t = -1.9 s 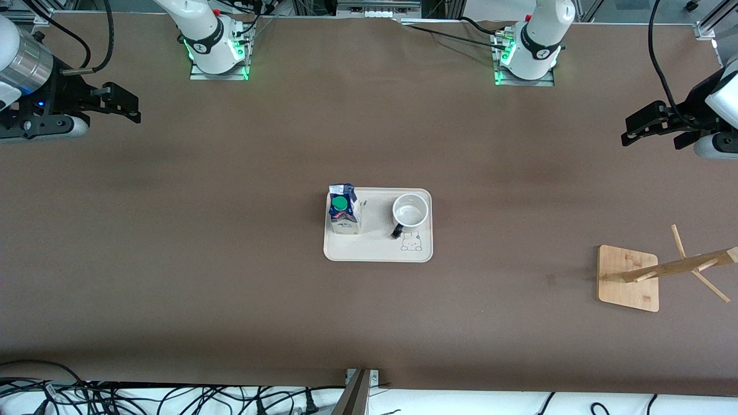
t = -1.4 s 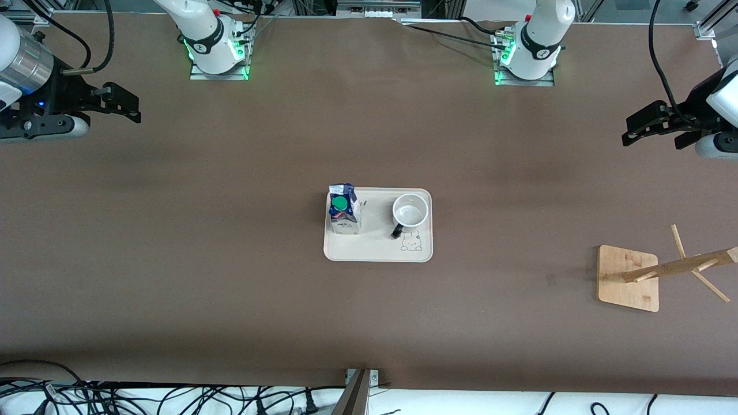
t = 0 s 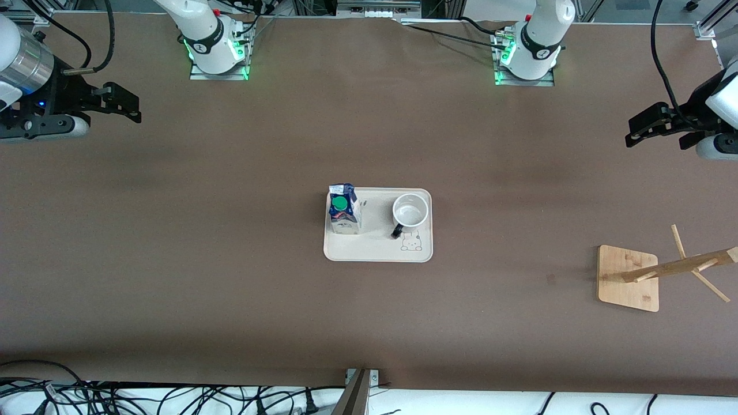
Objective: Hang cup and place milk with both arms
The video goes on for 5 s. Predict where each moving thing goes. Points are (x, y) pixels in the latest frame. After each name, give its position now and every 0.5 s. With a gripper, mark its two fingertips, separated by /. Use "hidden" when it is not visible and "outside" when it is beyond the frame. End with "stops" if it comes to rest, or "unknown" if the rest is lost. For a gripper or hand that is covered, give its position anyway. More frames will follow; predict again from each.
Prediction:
blue and white milk carton: (344, 209) (344, 209) (344, 209) (344, 209) (344, 209) (344, 209) (344, 209) (344, 209) (334, 207) (310, 202) (218, 213)
robot's left gripper: (629, 142)/(679, 145) (624, 148)/(672, 151) (622, 149)/(670, 152) (614, 156)/(662, 159) (595, 164)/(641, 168) (574, 178)/(617, 183) (570, 182)/(612, 187) (565, 184)/(607, 189) (554, 182)/(595, 189) (543, 179)/(584, 187) (524, 172)/(564, 182)
robot's right gripper: (91, 123)/(138, 119) (96, 122)/(142, 118) (119, 134)/(164, 127) (163, 173)/(204, 164) (240, 192)/(278, 189) (298, 213)/(332, 212) (321, 204)/(355, 203) (328, 200)/(355, 199) (335, 200)/(348, 199) (309, 187)/(323, 188) (201, 200)/(216, 200)

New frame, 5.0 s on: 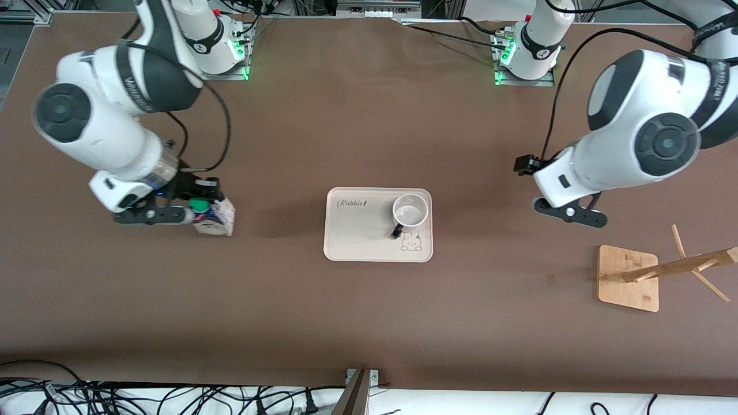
blue and white milk carton: (212, 213) (173, 208) (165, 202) (169, 197) stops
white smiley mug with black handle: (409, 213) (409, 213) (409, 213) (409, 213) (409, 213) (409, 213) (409, 213) (409, 212) (404, 204) (427, 217) (509, 222)
robot's left gripper: (521, 171)/(561, 181) (458, 166)/(495, 182) (412, 165)/(445, 179) (390, 181)/(420, 196) (384, 180)/(413, 196) (375, 180)/(405, 192) (380, 191)/(409, 202) (381, 193)/(404, 203) (386, 196)/(388, 197) (403, 203)/(406, 204) (489, 208)/(492, 208)
robot's right gripper: (195, 200)/(210, 200) (152, 196)/(166, 195) (131, 192)/(142, 190) (149, 195)/(160, 195) (148, 191)/(168, 190) (134, 187)/(164, 182) (80, 165)/(119, 156) (61, 151)/(106, 140) (44, 147)/(96, 138) (59, 130)/(104, 131) (59, 127)/(102, 132)

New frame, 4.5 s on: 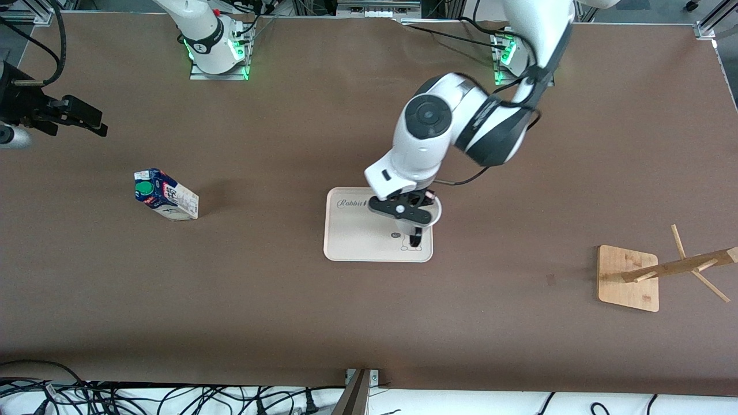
white smiley mug with black handle: (420, 217) (502, 221) (578, 227) (630, 233) (661, 238) (680, 238) (687, 243) (675, 264) (679, 274) stops
robot's left gripper: (398, 205)/(401, 205) (478, 206)/(481, 206) (564, 220)/(567, 219) (622, 228)/(624, 228) (647, 230)/(649, 230) (673, 230)/(675, 230) (679, 233)/(682, 233) (656, 221)/(682, 227) (622, 194)/(661, 205) (616, 183)/(660, 194) (599, 175)/(647, 188)

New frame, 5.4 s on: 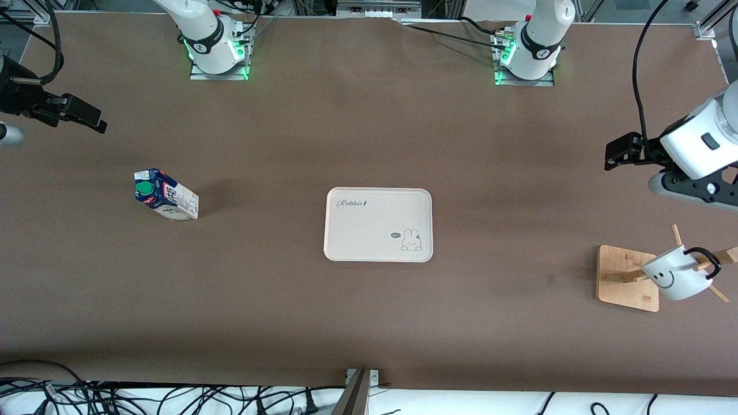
robot's left gripper: (608, 166)/(658, 176) (610, 156)/(657, 164) (613, 154)/(660, 160) (620, 155)/(668, 158) (621, 159)/(669, 157) (622, 158)/(671, 157) (615, 157)/(664, 158) (622, 159)/(671, 158) (627, 160)/(676, 159) stops

